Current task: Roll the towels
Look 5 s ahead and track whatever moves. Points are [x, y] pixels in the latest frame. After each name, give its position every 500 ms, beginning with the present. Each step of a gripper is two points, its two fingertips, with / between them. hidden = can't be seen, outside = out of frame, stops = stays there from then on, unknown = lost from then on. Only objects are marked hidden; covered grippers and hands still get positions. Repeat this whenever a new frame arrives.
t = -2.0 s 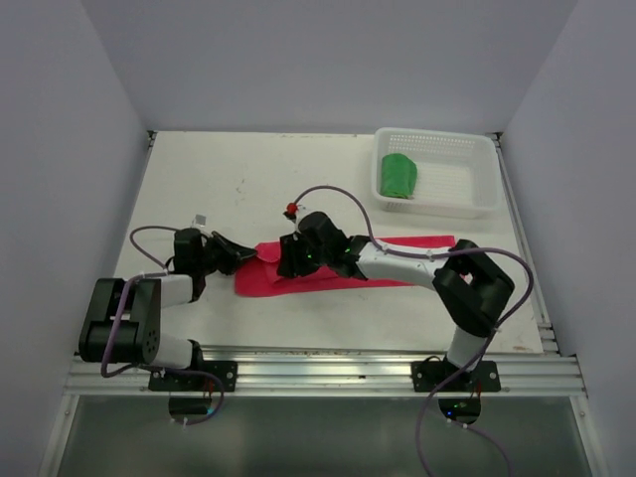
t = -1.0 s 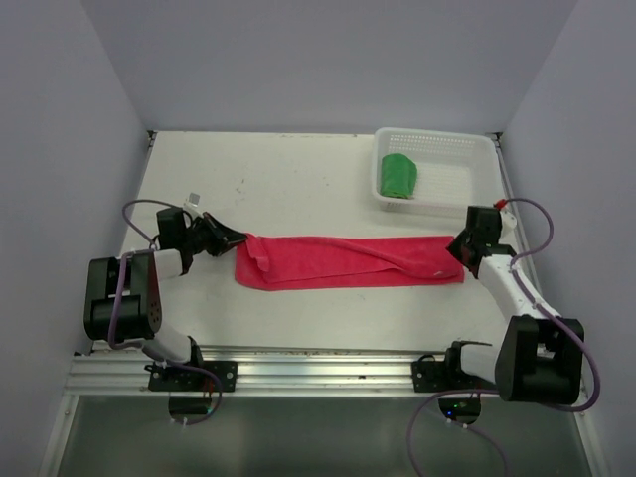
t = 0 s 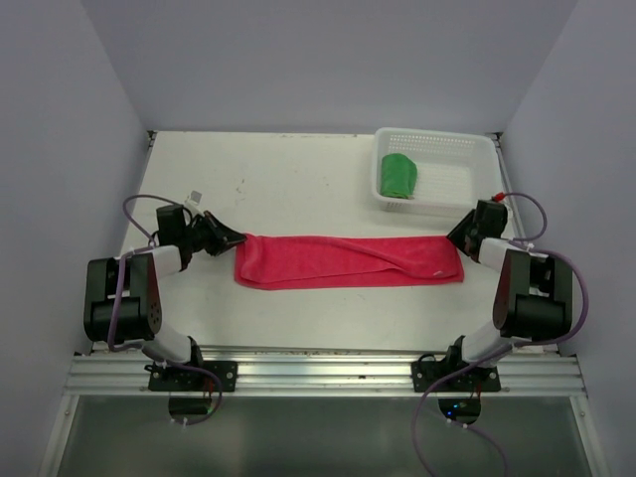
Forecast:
red towel: [345, 262] [345, 262] [348, 250] [347, 240] [345, 244] [340, 254] [337, 261] [333, 264] [330, 268] [327, 272] [329, 266]
robot's left gripper: [245, 237]/[245, 237] [244, 236]/[244, 236] [241, 232]/[241, 232] [227, 227]/[227, 227] [218, 225]/[218, 225] [207, 231]/[207, 231] [196, 246]/[196, 246] [190, 245]/[190, 245] [184, 246]/[184, 246] [189, 251]/[189, 251] [199, 248]/[199, 248]
robot's right gripper: [450, 235]/[457, 240] [453, 236]/[453, 236] [462, 222]/[462, 222] [471, 223]/[471, 223] [475, 225]/[475, 225] [474, 238]/[474, 238] [480, 246]/[480, 246] [482, 246]/[482, 246] [477, 259]/[477, 259] [468, 266]/[468, 266] [463, 255]/[463, 255]

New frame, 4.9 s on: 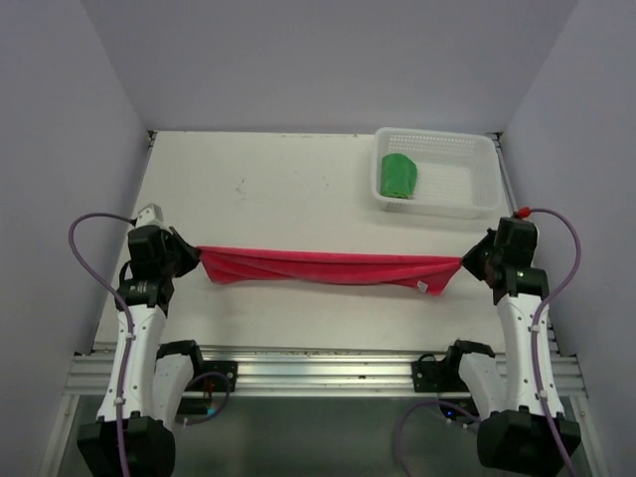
red towel: [328, 268] [331, 258] [331, 254] [332, 249] [327, 246] [327, 246] [327, 246] [331, 247] [326, 245] [320, 243] [304, 245]
robot's left gripper: [197, 251]/[197, 251] [205, 241]/[205, 241] [212, 228]/[212, 228] [218, 223]/[218, 223] [215, 217]/[225, 211] [204, 209]/[230, 195] [200, 202]/[229, 193] [201, 208]/[231, 201] [213, 208]/[243, 203] [211, 207]/[241, 202] [204, 204]/[236, 199]
robot's right gripper: [464, 259]/[464, 259] [459, 248]/[459, 248] [456, 241]/[456, 241] [452, 235]/[452, 235] [450, 227]/[456, 232] [446, 235]/[454, 242] [427, 252]/[440, 259] [439, 259]/[439, 259] [456, 235]/[456, 235] [356, 200]/[356, 200] [280, 225]/[280, 225]

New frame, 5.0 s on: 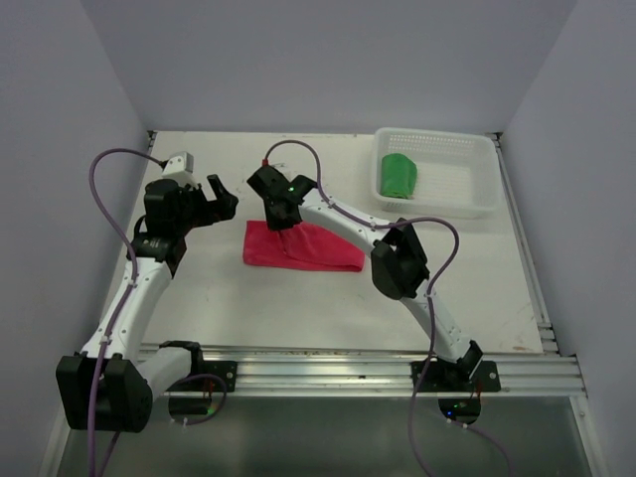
red towel: [302, 245] [293, 246] [279, 246] [266, 247] [262, 247] [257, 248] [252, 248] stops
robot's left gripper: [204, 204]/[236, 199] [206, 204]/[237, 199] [206, 204]/[237, 199] [202, 203]/[234, 197] [199, 202]/[231, 195] [191, 201]/[224, 193] [194, 204]/[227, 197] [193, 204]/[226, 197] [204, 205]/[235, 200] [213, 209]/[244, 205] [214, 209]/[244, 205]
robot's right gripper: [279, 226]/[279, 226] [266, 225]/[266, 225] [249, 227]/[249, 227] [232, 222]/[232, 222] [228, 219]/[228, 219] [215, 217]/[215, 217] [200, 233]/[215, 237] [244, 228]/[260, 232] [299, 247]/[311, 250] [305, 254]/[318, 259] [300, 259]/[308, 262]

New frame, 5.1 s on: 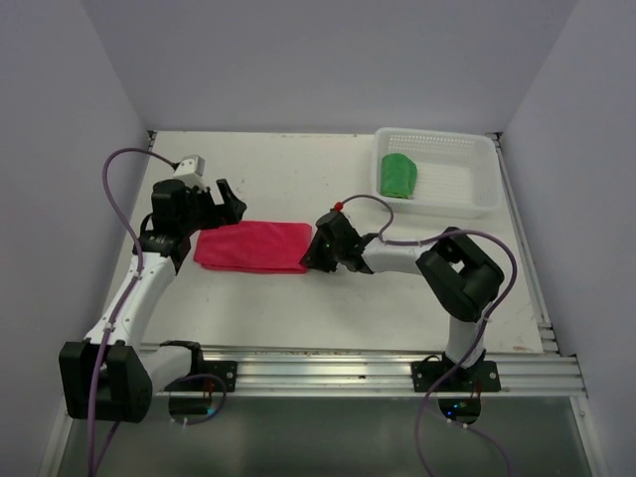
red towel: [252, 246] [274, 257] [296, 266] [313, 273] [313, 273] [313, 273] [313, 273] [313, 273] [313, 273] [317, 274] [319, 272]
robot's left gripper: [214, 209]/[244, 205] [219, 209]/[250, 207] [240, 216]/[270, 217] [302, 208]/[328, 211] [358, 238]/[373, 240] [365, 250]/[377, 250] [363, 250]/[375, 251] [362, 253]/[373, 255] [363, 254]/[365, 254] [365, 251]/[366, 251] [365, 238]/[365, 238]
robot's right gripper: [301, 262]/[306, 264] [324, 275]/[324, 275] [364, 286]/[369, 286] [380, 278]/[391, 282] [374, 287]/[380, 291] [372, 284]/[378, 287] [371, 284]/[378, 288] [369, 286]/[375, 290] [365, 286]/[369, 289] [371, 281]/[371, 281] [373, 280]/[374, 280]

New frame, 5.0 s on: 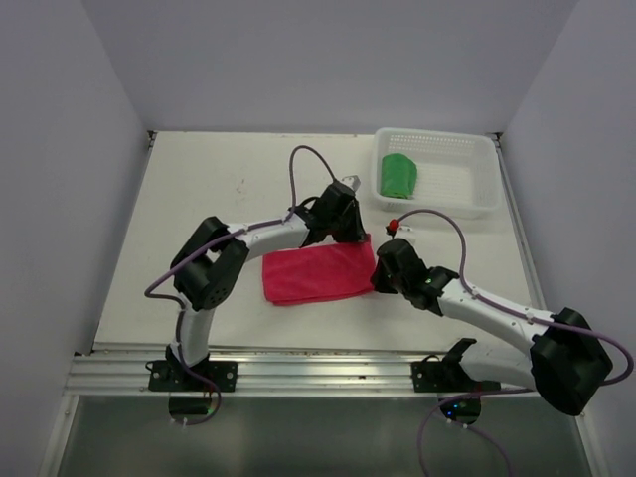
red towel: [319, 272] [313, 274] [308, 276] [305, 276] stops
robot's left gripper: [365, 237]/[365, 237] [354, 242]/[354, 242] [353, 241]/[353, 241] [347, 244]/[347, 244] [346, 244]/[346, 244] [345, 242]/[346, 242] [339, 243]/[339, 243] [337, 243]/[337, 243] stops
robot's right gripper: [372, 280]/[373, 280] [368, 281]/[368, 281] [363, 283]/[363, 283] [360, 284]/[360, 284] [355, 280]/[355, 280] [352, 281]/[352, 281] [341, 283]/[346, 282] [341, 276]/[356, 274] [352, 274]/[367, 277] [351, 263]/[368, 268] [343, 264]/[357, 269]

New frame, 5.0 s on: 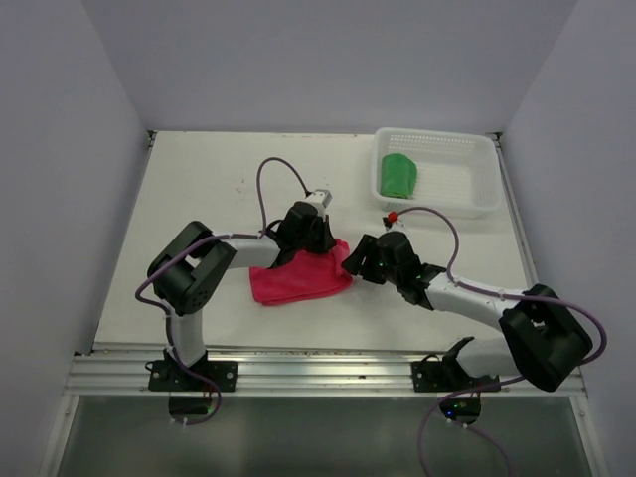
red towel: [302, 273] [302, 273] [303, 274] [306, 277] [309, 279] [312, 280] [312, 280] [306, 282] [301, 285] stops
robot's left gripper: [334, 242]/[334, 242] [334, 242]/[334, 242] [333, 241]/[334, 242] [331, 229]/[336, 230] [335, 226]/[339, 226] [319, 222]/[323, 222] [310, 216]/[314, 215] [315, 213]/[317, 213] [326, 226]/[327, 226] [335, 246]/[339, 247] [330, 259]/[332, 259]
robot's right gripper: [342, 264]/[357, 269] [341, 274]/[352, 277] [347, 277]/[347, 277] [359, 279]/[360, 279] [358, 281]/[359, 280] [359, 279]/[360, 278] [354, 282]/[355, 282] [345, 284]/[346, 283] stops

